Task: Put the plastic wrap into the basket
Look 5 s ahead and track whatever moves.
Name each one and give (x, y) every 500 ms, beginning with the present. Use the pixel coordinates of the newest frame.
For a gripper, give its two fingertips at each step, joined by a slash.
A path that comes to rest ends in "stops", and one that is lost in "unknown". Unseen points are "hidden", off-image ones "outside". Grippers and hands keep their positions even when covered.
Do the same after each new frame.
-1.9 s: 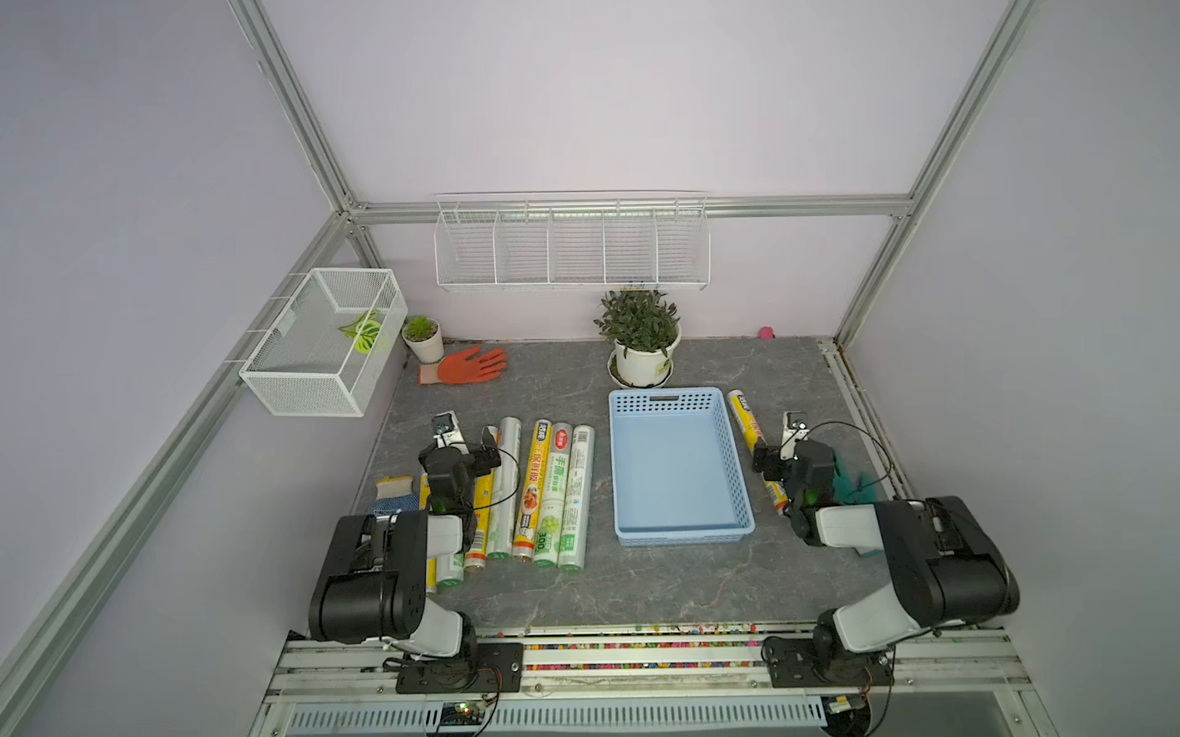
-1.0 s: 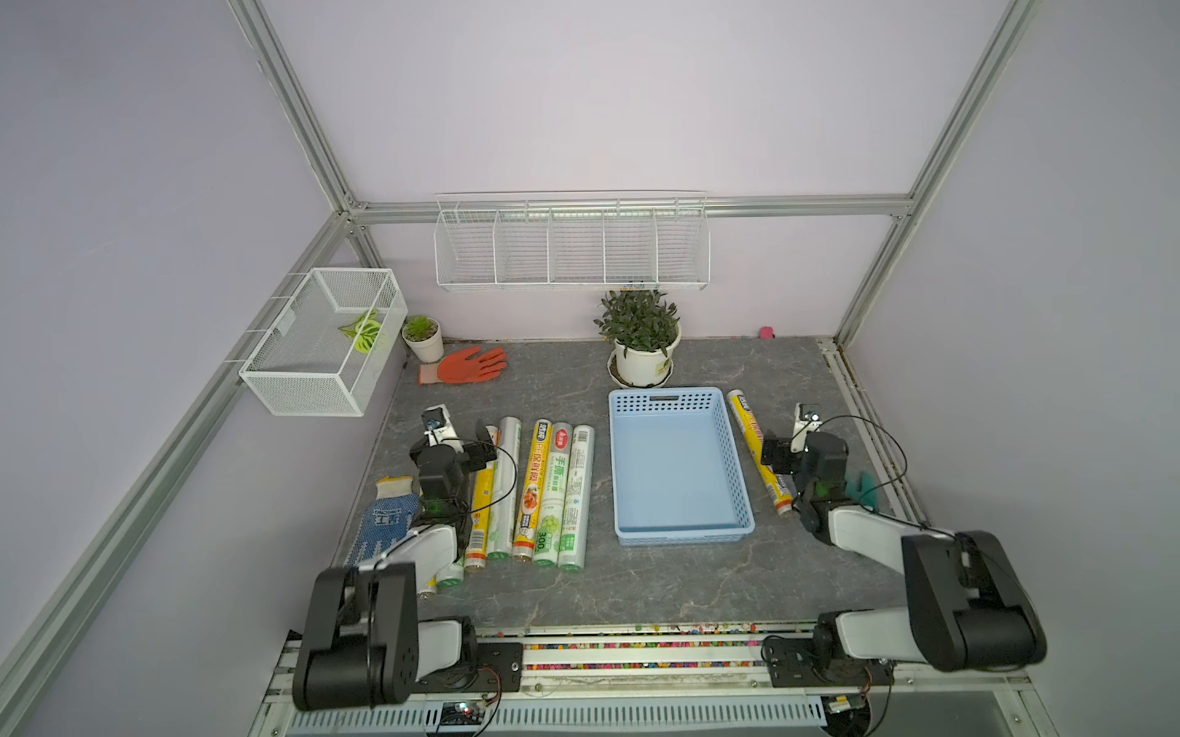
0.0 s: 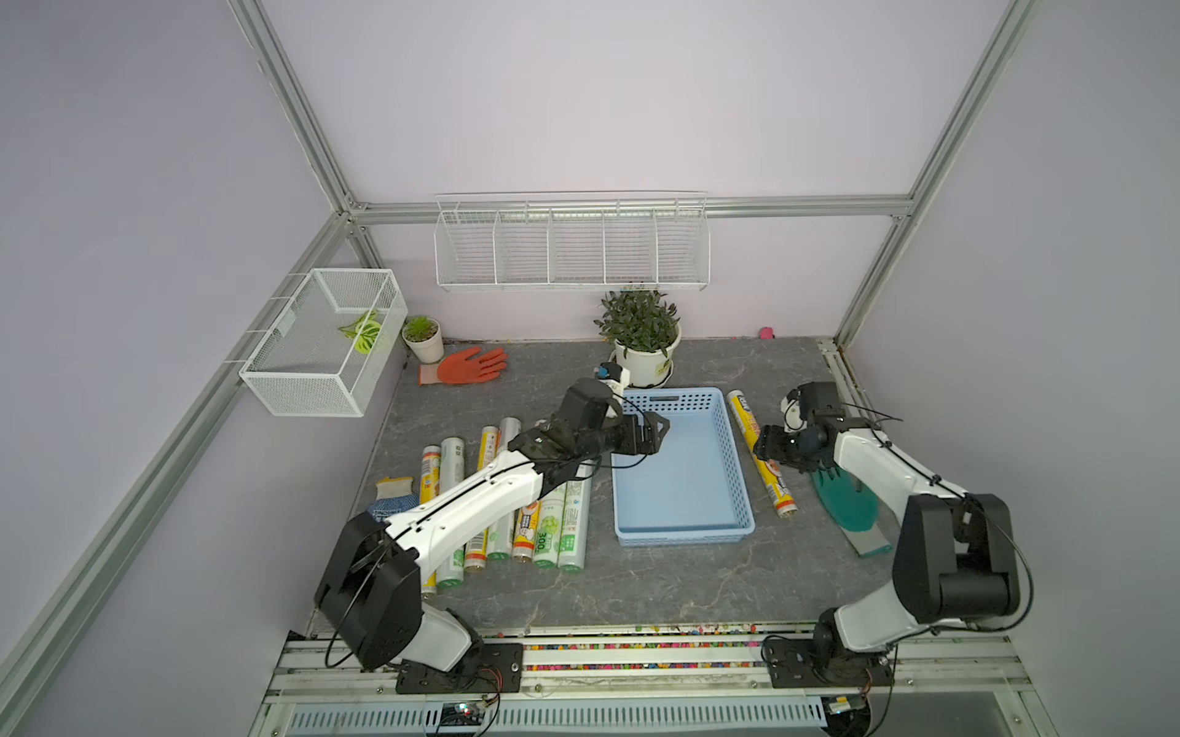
yellow plastic wrap roll: (760, 450) (760, 450) (760, 451) (768, 440) (770, 421) (702, 433) (660, 446) (689, 456) (710, 462) stops
robot's left gripper: (625, 422)/(667, 424) (702, 426)/(747, 428) (707, 438)/(752, 438) (697, 444)/(743, 444) (644, 430)/(692, 429) (578, 454)/(622, 446) (586, 455)/(630, 449) (624, 454)/(664, 449) (629, 457)/(668, 450) (620, 453)/(661, 446) (585, 455)/(624, 449)
robot's right gripper: (754, 449)/(784, 457) (744, 447)/(773, 454) (743, 454)/(771, 458) (758, 460)/(777, 461) (748, 414)/(766, 419) (651, 445)/(666, 449) (647, 448)/(663, 451) (686, 465)/(706, 465) (699, 467)/(719, 463) (707, 461)/(730, 454) (691, 447)/(718, 445)

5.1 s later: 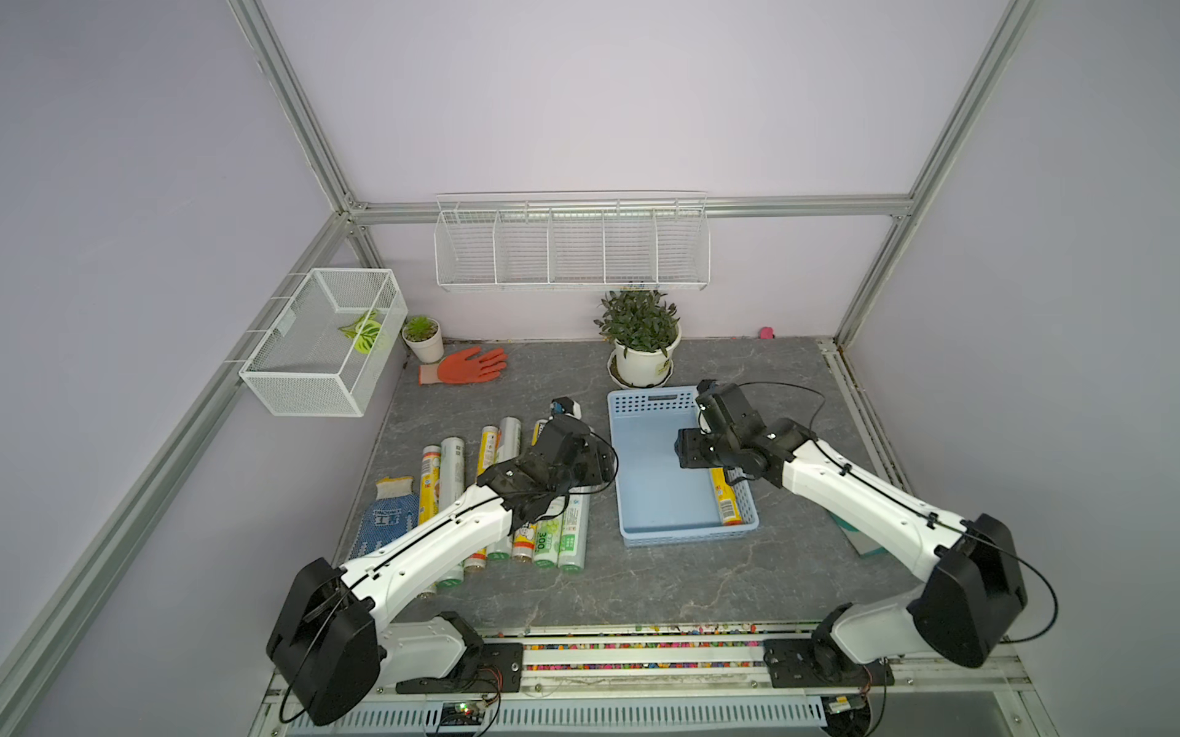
white and green plastic wrap roll: (577, 494) (577, 494) (577, 494) (579, 490) (581, 479) (621, 445) (663, 441) (682, 451) (694, 461) stops
robot's left gripper: (578, 458)/(613, 453) (567, 480)/(595, 477) (571, 481)/(601, 478) (570, 494)/(597, 492) (571, 488)/(594, 486) (612, 432)/(633, 428) (665, 436)/(684, 428) (683, 459)/(701, 450) (691, 464)/(708, 454) stops
robot's right gripper: (675, 448)/(704, 447) (614, 469)/(643, 467) (613, 477)/(641, 480) (613, 476)/(642, 479) (623, 472)/(653, 475) (682, 430)/(714, 441) (722, 432)/(750, 449) (717, 453)/(751, 469) (712, 459)/(744, 475) stops

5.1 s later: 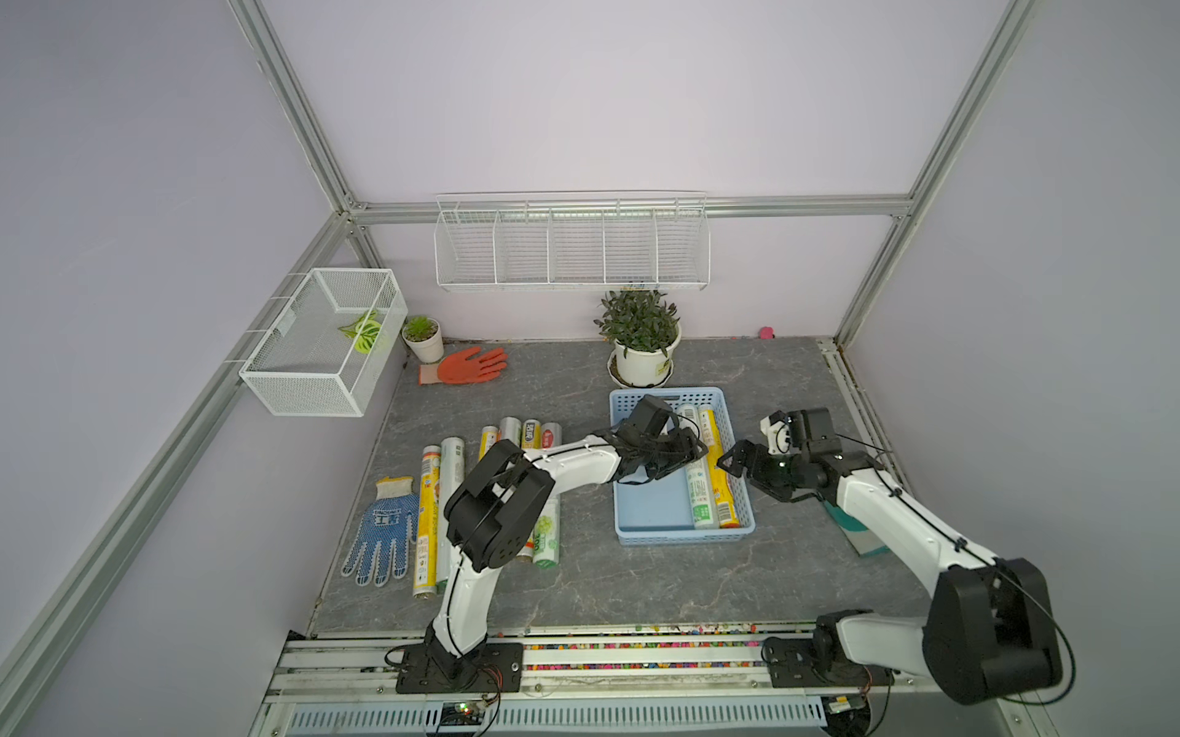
green plastic wrap roll with red logo: (548, 492) (548, 492) (548, 492) (548, 492) (550, 491) (556, 490) (567, 475) (583, 437) (640, 426) (665, 444) (669, 457)
robot's left gripper: (683, 464)/(708, 452) (622, 442)/(652, 436) (523, 484)/(551, 475) (532, 488)/(557, 481) (540, 486)/(563, 480) (544, 492)/(571, 485) (552, 498)/(575, 493) (570, 444)/(593, 437) (643, 426)/(663, 419) (662, 447)/(682, 440) (667, 459)/(686, 451)
robot's right gripper: (718, 463)/(750, 481) (690, 452)/(724, 461) (605, 478)/(645, 468) (580, 481)/(617, 476) (581, 480)/(618, 476) (584, 486)/(621, 481) (597, 492)/(635, 488) (650, 466)/(688, 471) (712, 448)/(746, 464) (720, 462)/(755, 477) (711, 471)/(746, 487)

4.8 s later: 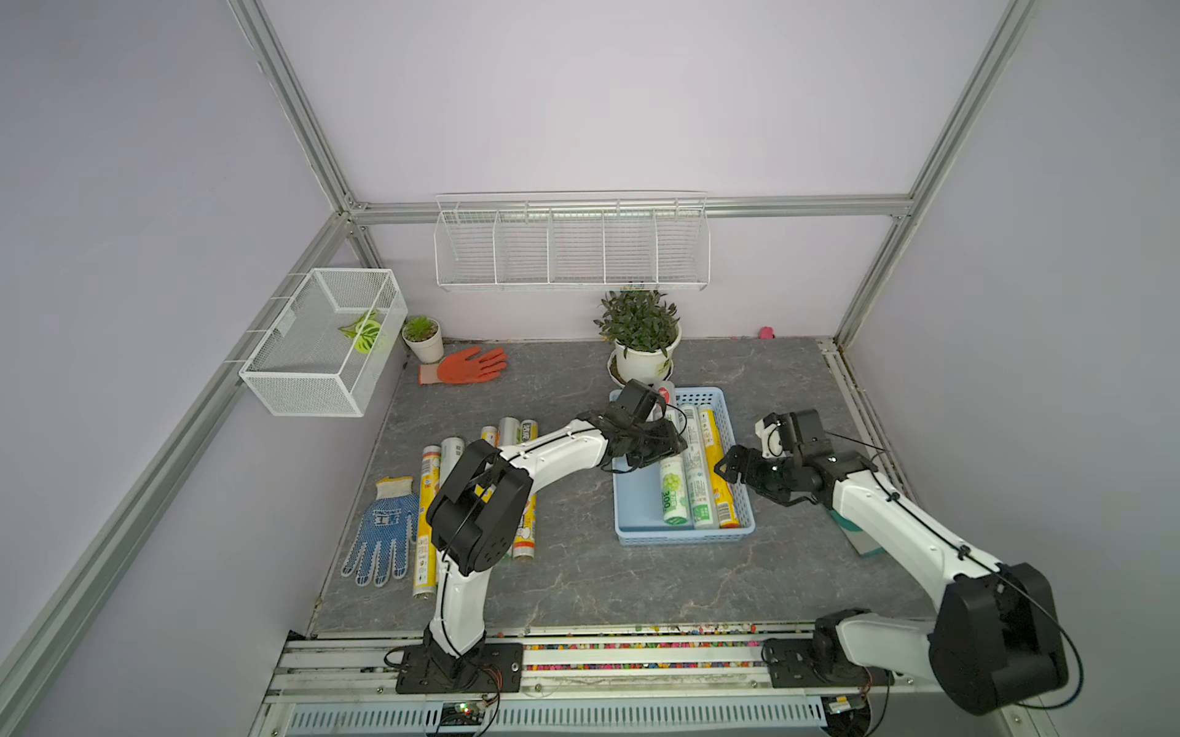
yellow plastic wrap roll: (527, 486) (527, 486) (527, 486) (527, 486) (527, 486) (527, 486) (529, 486) (535, 485) (548, 485) (557, 485) (562, 485)
robot's left gripper: (667, 455)/(686, 447) (665, 469)/(685, 461) (666, 471)/(686, 462) (663, 471)/(687, 462) (614, 435)/(647, 428) (480, 479)/(509, 463) (488, 484)/(513, 471) (493, 481)/(518, 472) (497, 493)/(526, 484) (501, 490)/(524, 484) (514, 482)/(538, 477)
robot's right gripper: (715, 469)/(750, 485) (711, 470)/(746, 486) (711, 470)/(746, 485) (714, 466)/(748, 481) (686, 455)/(721, 462) (579, 475)/(616, 464) (531, 485)/(568, 477) (527, 489)/(564, 483) (529, 489)/(566, 483) (538, 494)/(575, 488) (556, 486)/(593, 481)

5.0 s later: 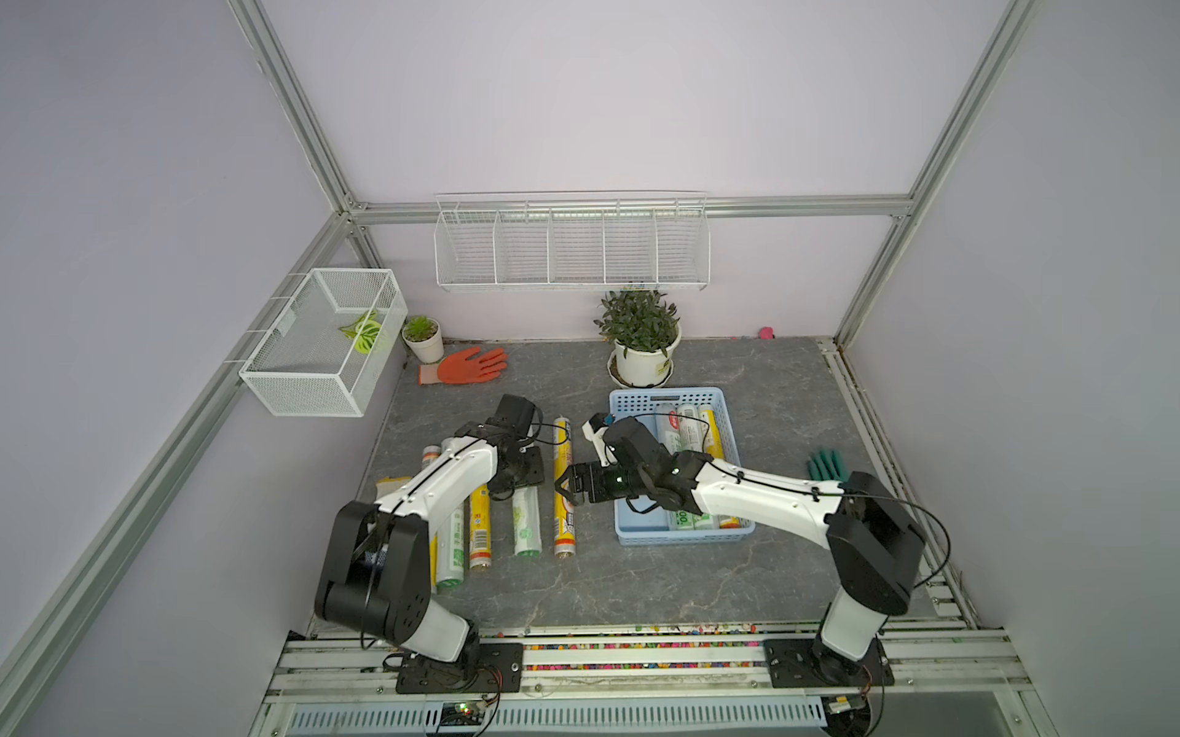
white and green plastic wrap roll: (524, 481) (566, 439) (645, 439) (653, 448) (651, 461) (653, 467) (653, 468) (652, 469) (646, 470) (637, 470) (629, 470)
robot's left gripper: (514, 482)/(538, 477) (563, 440)/(583, 431) (642, 440)/(662, 434) (649, 450)/(670, 444) (646, 468)/(667, 462) (646, 472)/(668, 465) (643, 473)/(667, 466) (641, 467)/(671, 459) (624, 442)/(657, 435) (473, 462)/(508, 442) (431, 498)/(461, 473)
robot's right gripper: (556, 486)/(593, 481) (630, 457)/(669, 459) (680, 453)/(718, 463) (690, 458)/(727, 469) (681, 468)/(719, 479) (675, 475)/(712, 486) (674, 475)/(711, 486) (676, 469)/(713, 480) (681, 454)/(714, 463) (585, 472)/(622, 465) (507, 497)/(545, 484)

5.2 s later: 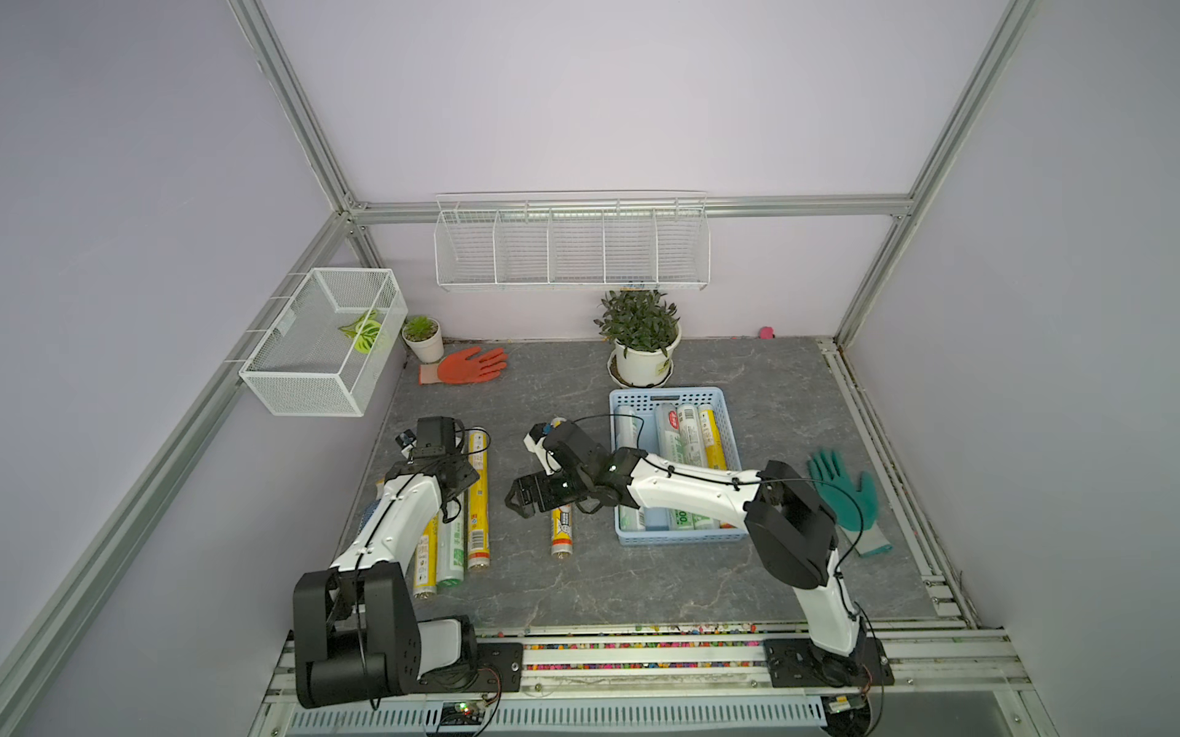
white and green plastic wrap roll: (452, 510) (454, 510) (468, 501) (477, 500) (492, 485) (546, 462) (630, 450) (652, 458) (652, 466) stops
yellow plastic wrap roll: (478, 496) (478, 496) (507, 488) (522, 485) (520, 487) stops
robot's left gripper: (432, 499)/(461, 476) (439, 498)/(466, 480) (455, 502)/(483, 485) (466, 498)/(487, 486) (469, 477)/(492, 464) (542, 451)/(564, 442) (637, 432)/(659, 426) (644, 448)/(666, 443) (646, 458)/(668, 453) stops
robot's right gripper: (506, 503)/(544, 491) (501, 500)/(539, 488) (506, 501)/(544, 491) (523, 497)/(561, 489) (552, 479)/(590, 471) (604, 463)/(644, 462) (679, 455)/(719, 466) (695, 460)/(736, 473) (693, 466)/(734, 479) (688, 469)/(728, 481) (676, 477)/(716, 488)

